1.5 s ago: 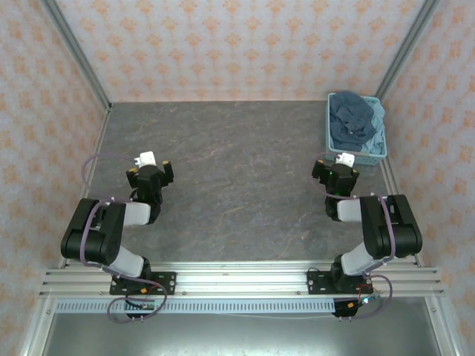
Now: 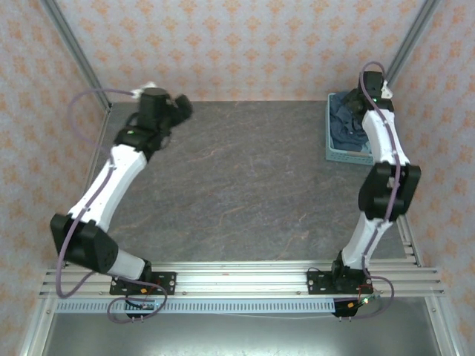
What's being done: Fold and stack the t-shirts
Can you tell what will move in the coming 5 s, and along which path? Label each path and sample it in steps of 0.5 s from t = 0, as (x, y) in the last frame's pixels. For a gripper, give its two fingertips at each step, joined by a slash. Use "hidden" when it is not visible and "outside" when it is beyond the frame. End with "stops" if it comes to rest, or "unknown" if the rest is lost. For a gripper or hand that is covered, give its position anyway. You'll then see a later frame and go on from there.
dark blue t-shirt: (350, 121) (347, 116) (345, 112) (323, 123) (288, 144) (269, 156) (269, 154) (266, 154) (271, 153) (279, 151) (286, 149)
robot's left gripper: (163, 114)/(185, 103) (226, 143)/(243, 139) (226, 140)/(241, 136) (180, 132)/(196, 125) (167, 173)/(185, 164) (210, 194)/(230, 185) (222, 179)/(222, 179) (215, 162)/(215, 162) (213, 158)/(223, 150) (246, 189)/(259, 182) (236, 147)/(236, 147)
robot's right gripper: (348, 103)/(366, 116) (345, 133)/(347, 134) (360, 94)/(361, 95) (262, 95)/(264, 95) (206, 159)/(222, 157) (292, 154)/(310, 159) (308, 157)/(324, 166) (322, 142)/(322, 142) (317, 115)/(317, 115) (328, 166)/(328, 166) (331, 125)/(331, 125)

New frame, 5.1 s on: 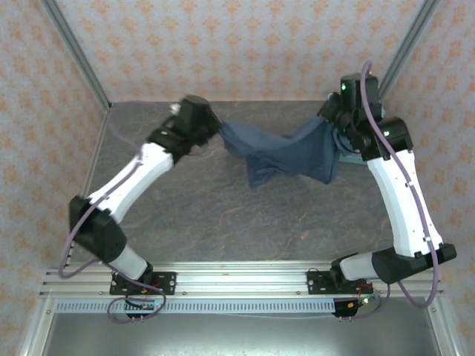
dark blue t-shirt: (287, 149) (247, 139) (210, 130) (209, 140) (220, 146) (241, 146) (243, 146) (241, 150) (233, 161) (233, 162) (227, 152)
robot's left gripper: (217, 122)/(217, 122) (152, 87)/(152, 87) (130, 91)/(130, 91) (84, 95)/(84, 95) (147, 62)/(151, 57) (162, 149)/(174, 140) (198, 197)/(212, 189) (189, 190)/(189, 190) (164, 195)/(164, 195) stops
robot's right gripper: (331, 105)/(331, 105) (309, 67)/(309, 67) (296, 105)/(296, 105) (322, 111)/(322, 111) (280, 75)/(291, 79) (281, 146)/(297, 153) (301, 168)/(318, 178) (314, 168)/(331, 178) (304, 191)/(319, 202) (289, 214)/(302, 223) (292, 213)/(292, 213)

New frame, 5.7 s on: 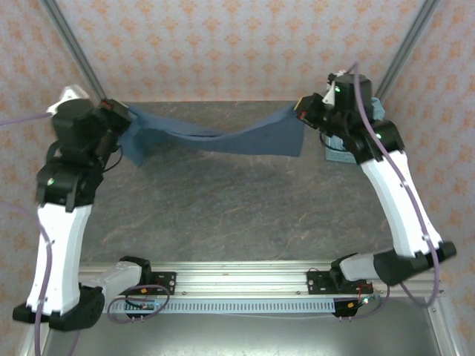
dark blue t-shirt: (217, 134) (216, 115) (214, 97) (213, 78) (219, 114) (225, 153) (228, 171) (229, 171) (229, 171) (229, 168) (230, 165)
robot's left gripper: (119, 105)/(119, 105) (86, 49)/(86, 49) (121, 33)/(121, 33) (136, 61)/(136, 61) (193, 210)/(193, 210) (175, 224)/(175, 224) (171, 231)/(171, 231) (161, 209)/(171, 199) (158, 198)/(162, 193) (144, 192)/(149, 186) (151, 183)/(160, 174)
robot's right gripper: (297, 107)/(297, 107) (288, 96)/(288, 96) (280, 62)/(280, 62) (314, 51)/(314, 51) (311, 181)/(311, 181) (317, 203)/(317, 203) (320, 212)/(321, 213) (324, 197)/(333, 202) (298, 186)/(306, 190) (283, 177)/(291, 179) (293, 167)/(305, 171)

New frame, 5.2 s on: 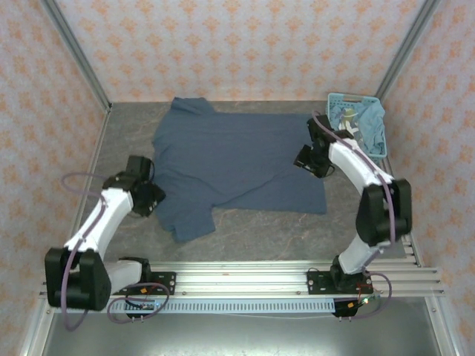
dark blue t-shirt: (230, 164) (230, 164) (230, 164) (228, 166) (228, 171) (232, 169) (233, 159) (234, 156) stops
robot's left gripper: (154, 207)/(162, 199) (174, 243)/(181, 236) (177, 240)/(177, 240) (169, 239)/(169, 239) (167, 242)/(167, 242) (177, 198)/(177, 198) (176, 159)/(176, 159) (180, 144)/(180, 144) (185, 140)/(185, 140) (181, 137)/(192, 134) (143, 184)/(153, 174)
robot's right gripper: (297, 167)/(309, 172) (304, 197)/(316, 202) (316, 206)/(327, 213) (315, 209)/(321, 213) (319, 217)/(319, 217) (318, 205)/(318, 205) (317, 190)/(317, 190) (317, 182)/(317, 182) (317, 183)/(317, 183) (315, 175)/(320, 180) (315, 179)/(325, 186)

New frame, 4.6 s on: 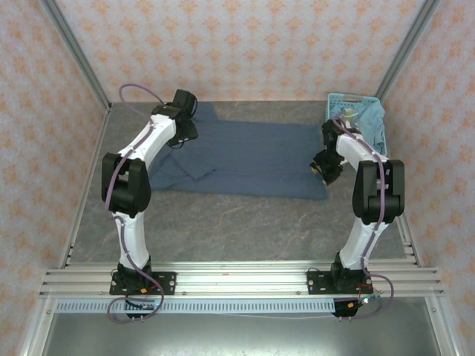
dark blue t-shirt: (234, 155) (234, 155) (232, 157) (228, 161) (227, 181) stops
robot's left gripper: (177, 138)/(190, 134) (145, 195)/(154, 184) (154, 188)/(157, 184) (145, 189)/(145, 189) (133, 217)/(140, 211) (166, 211)/(176, 200) (185, 210)/(188, 206) (198, 186)/(198, 186) (211, 178)/(211, 178) (203, 174)/(215, 173) (170, 201)/(174, 199)
robot's right gripper: (314, 173)/(323, 180) (313, 185)/(323, 192) (313, 193)/(321, 199) (318, 198)/(318, 198) (318, 224)/(323, 227) (291, 191)/(303, 198) (285, 190)/(297, 196) (287, 189)/(298, 196) (288, 191)/(299, 198) (290, 193)/(301, 200) (297, 209)/(305, 215)

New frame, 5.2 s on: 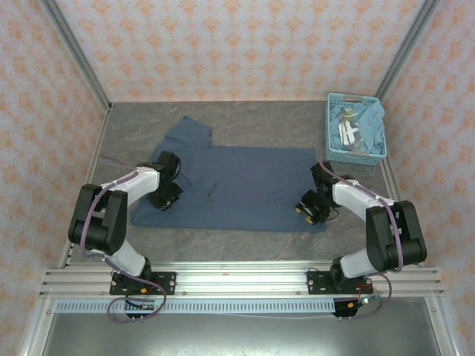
dark blue t-shirt: (226, 184) (219, 197) (217, 201) (217, 201) (217, 201) (217, 201) (217, 201) (217, 200) (220, 195) (226, 191) (228, 195)
robot's left gripper: (169, 205)/(172, 202) (156, 224)/(159, 221) (164, 151)/(173, 144) (169, 126)/(178, 121) (170, 134)/(177, 131) (174, 136)/(174, 136) (174, 130)/(174, 130) (174, 128)/(174, 128) (175, 107)/(175, 107) (172, 136)/(172, 136) (154, 177)/(154, 177)
robot's right gripper: (297, 213)/(305, 219) (289, 227)/(298, 234) (285, 174)/(298, 181) (285, 151)/(297, 158) (285, 154)/(297, 160) (294, 154)/(307, 160) (299, 159)/(307, 163) (302, 160)/(303, 160) (311, 152)/(311, 152) (311, 163)/(311, 163) (318, 179)/(318, 179)

